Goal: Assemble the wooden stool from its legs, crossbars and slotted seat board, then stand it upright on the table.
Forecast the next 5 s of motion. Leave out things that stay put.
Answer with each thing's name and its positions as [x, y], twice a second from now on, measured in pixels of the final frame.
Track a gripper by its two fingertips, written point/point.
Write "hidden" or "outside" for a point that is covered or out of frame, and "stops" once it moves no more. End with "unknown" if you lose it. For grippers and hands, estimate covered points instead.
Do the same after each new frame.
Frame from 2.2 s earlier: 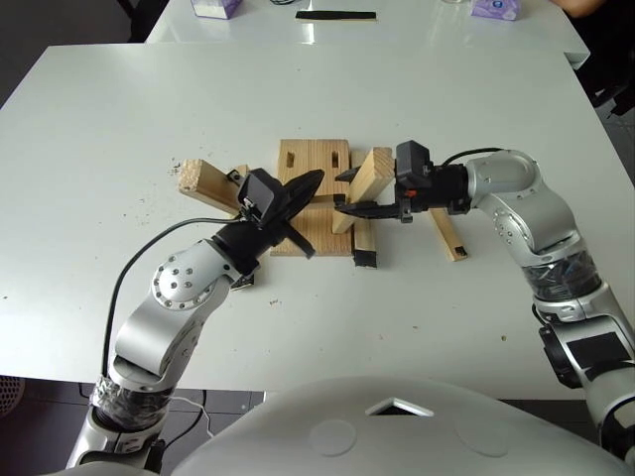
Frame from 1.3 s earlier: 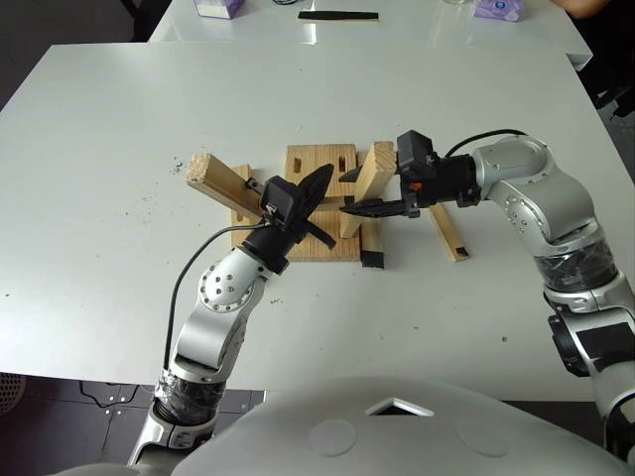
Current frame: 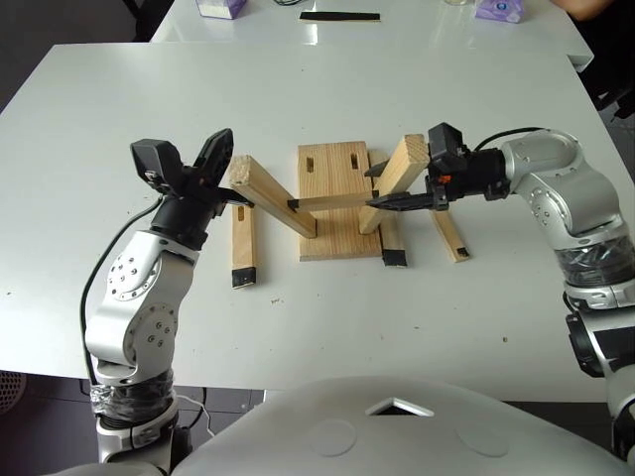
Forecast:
slotted wooden seat board: [337, 200] [331, 202] [325, 203] [324, 203] [326, 202] [327, 202] [323, 202] stops
wooden stool leg: [272, 195] [268, 198] [265, 200] [264, 200] [266, 196] [267, 195] [260, 195] stops
wooden stool leg: [394, 183] [389, 184] [385, 185] [384, 185] [385, 185] [386, 186] [379, 187] stops
wooden crossbar with two black ends: [333, 201] [329, 203] [325, 204] [324, 204] [325, 203] [327, 202] [320, 203] stops
left gripper: [227, 129]/[231, 130] [206, 155]/[210, 156] [186, 180]/[190, 181] [218, 170]/[223, 170] [212, 170]/[216, 170] [230, 162]/[235, 162] [201, 61]/[210, 61] [204, 0]/[215, 0] [227, 3]/[238, 4] [210, 11]/[218, 14] [186, 19]/[190, 21]
right gripper: [365, 202]/[364, 175] [396, 190]/[406, 166] [427, 178]/[447, 158] [431, 153]/[444, 151] [443, 139]/[449, 138] [403, 156]/[410, 153] [384, 65]/[390, 60] [362, 15]/[368, 8] [345, 15]/[351, 8] [355, 4]/[362, 0] [389, 0]/[396, 0]

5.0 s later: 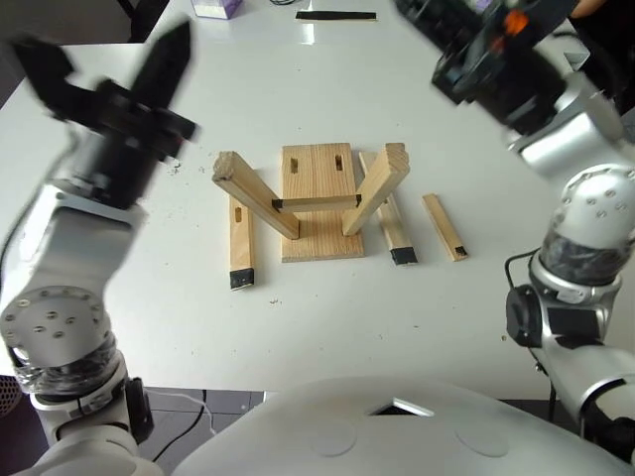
slotted wooden seat board: [320, 202] [320, 202] [325, 214] [330, 226] [333, 234] [327, 224] [321, 214] [321, 208] stops
wooden stool leg: [255, 194] [255, 194] [254, 181] [253, 167] [256, 151] [274, 129] [293, 107] [326, 98] [372, 105] stops
wooden stool leg: [375, 188] [375, 188] [334, 209] [292, 230] [257, 238] [246, 200] [236, 161] [246, 127] [279, 104] stops
wooden crossbar with two black ends: [316, 203] [316, 203] [299, 205] [282, 208] [268, 204] [269, 176] [270, 148] [289, 128] [326, 119] stops
slotted wooden leg with black tip: [241, 226] [241, 226] [240, 227] [240, 228] [237, 227] [228, 224] [219, 221] [213, 219] stops
slotted wooden leg with black tip: [385, 207] [385, 207] [407, 225] [428, 242] [446, 256] stops
short wooden crossbar with black patch: [444, 227] [444, 227] [466, 245] [487, 263] [504, 277] [505, 276] [506, 276] [506, 276] [506, 276] [506, 277] [507, 282]
left gripper: [186, 19]/[190, 21] [235, 221]/[239, 223] [232, 208]/[236, 210] [228, 194]/[232, 196] [231, 188]/[235, 190] [259, 210]/[262, 212] [287, 232]/[290, 235] [298, 240]/[301, 243] [278, 226]/[281, 229] [247, 210]/[250, 213] [234, 185]/[238, 187]
right gripper: [389, 0]/[396, 0] [359, 194]/[359, 190] [353, 187]/[353, 183] [346, 179]/[347, 176] [344, 175]/[345, 172] [358, 187]/[359, 184] [372, 200]/[373, 197] [377, 219]/[378, 216] [372, 236]/[372, 232] [386, 214]/[388, 210] [439, 254]/[442, 241]

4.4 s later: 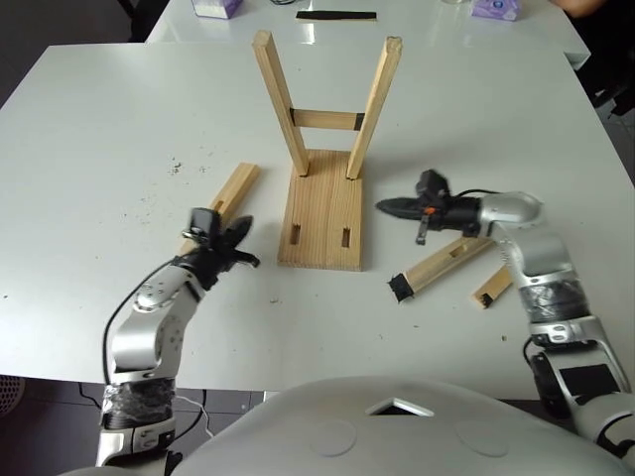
slotted wooden leg with black tip: [449, 257] [449, 257] [449, 257] [449, 257] [444, 253] [434, 246] [429, 243] stops
short wooden crossbar with black patch: [506, 276] [506, 281] [507, 286] [509, 289] [484, 264] [444, 229] [432, 219] [438, 222] [444, 225] stops
left gripper: [249, 215]/[252, 218] [237, 190]/[240, 193] [224, 165]/[228, 167] [226, 165]/[230, 167] [234, 164]/[238, 166] [237, 157]/[241, 159] [240, 159]/[244, 161] [243, 164]/[247, 166] [247, 168]/[251, 170] [248, 170]/[252, 172] [245, 174]/[249, 176]
right gripper: [376, 206]/[377, 203] [428, 246]/[431, 235] [480, 286]/[485, 266] [523, 294]/[527, 270] [501, 265]/[508, 243] [462, 236]/[473, 217] [452, 228]/[465, 209] [452, 231]/[465, 211] [452, 233]/[465, 213] [443, 245]/[457, 227] [453, 241]/[467, 232]

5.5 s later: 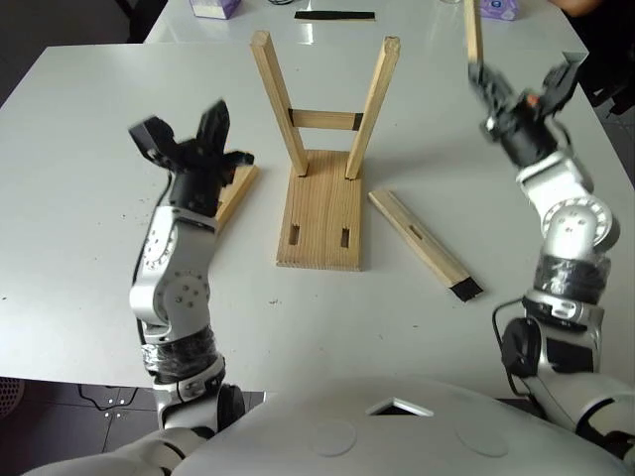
slotted wooden leg with black tip: [213, 219] [213, 219] [213, 219] [213, 219] [213, 219] [213, 219] [213, 219] [218, 219] [230, 219] [241, 219] [245, 220]
short wooden crossbar with black patch: [474, 30] [361, 46] [332, 57] [332, 96] [331, 108] [284, 135] [208, 178] [171, 201] [193, 192] [214, 183] [223, 184]
left gripper: [219, 99]/[224, 101] [248, 0]/[268, 0] [303, 39]/[327, 42] [310, 39]/[331, 44] [317, 31]/[330, 37] [276, 72]/[289, 80] [207, 137]/[220, 146] [175, 172]/[188, 183] [198, 163]/[209, 176] [221, 155]/[230, 170] [232, 157]/[240, 173]
right gripper: [470, 67]/[481, 62] [391, 109]/[403, 93] [378, 125]/[387, 104] [378, 153]/[385, 131] [378, 159]/[382, 138] [382, 158]/[385, 138] [388, 160]/[397, 144] [391, 160]/[404, 146] [391, 155]/[404, 141] [391, 149]/[404, 136] [388, 150]/[401, 137]

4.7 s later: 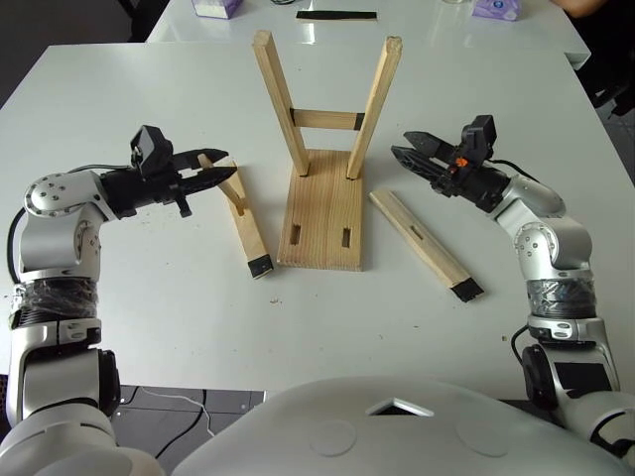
slotted wooden leg with black tip: [245, 219] [246, 221] [246, 221] [244, 219] [238, 214] [232, 208] [232, 208] [231, 208] [232, 205] stops
short wooden crossbar with black patch: [221, 180] [225, 186] [227, 189] [224, 187] [215, 182] [208, 177] [209, 176] [206, 178] [214, 174] stops
left gripper: [228, 153]/[237, 169] [235, 160]/[242, 176] [239, 164]/[245, 180] [237, 163]/[245, 181] [210, 154]/[225, 176] [166, 119]/[192, 129] [134, 79]/[168, 70] [84, 63]/[120, 49] [95, 74]/[128, 58] [142, 142]/[172, 128] [202, 224]/[228, 214]
right gripper: [391, 148]/[404, 134] [387, 151]/[399, 139] [383, 155]/[396, 144] [384, 158]/[397, 149] [392, 165]/[405, 156] [400, 171]/[414, 163] [409, 159]/[424, 154] [415, 152]/[431, 148] [414, 152]/[430, 148] [416, 164]/[432, 161] [417, 185]/[434, 183]

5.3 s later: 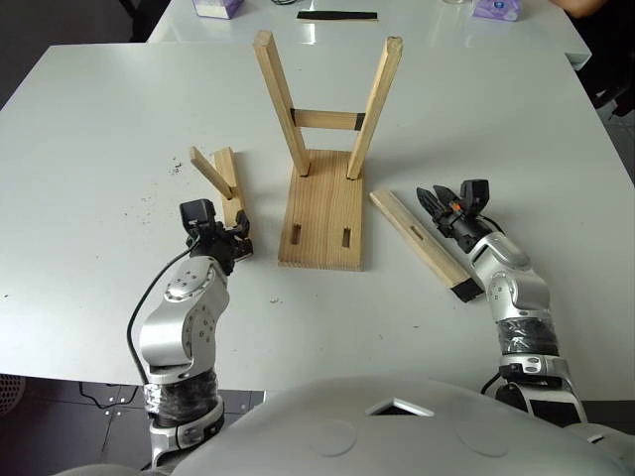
slotted wooden leg with black tip: [234, 203] [209, 150] [185, 97] [187, 58] [297, 76] [339, 88] [352, 95] [366, 85] [386, 153] [391, 179] [389, 182]
short wooden crossbar with black patch: [211, 173] [164, 116] [117, 60] [100, 14] [205, 12] [233, 24] [239, 34] [281, 16] [318, 139] [327, 181] [324, 186]
left gripper: [218, 220]/[242, 210] [196, 170]/[220, 156] [174, 120]/[198, 102] [174, 83]/[200, 69] [266, 100]/[300, 120] [300, 114]/[332, 144] [311, 123]/[341, 156] [308, 126]/[329, 152] [204, 136]/[225, 137] [148, 155]/[167, 141] [160, 158]/[180, 145]
right gripper: [417, 187]/[434, 185] [412, 138]/[432, 134] [408, 88]/[431, 82] [400, 42]/[421, 35] [376, 11]/[378, 6] [350, 32]/[341, 17] [335, 50]/[323, 29] [358, 34]/[352, 13] [358, 153]/[360, 128] [358, 194]/[360, 168] [356, 198]/[359, 171]

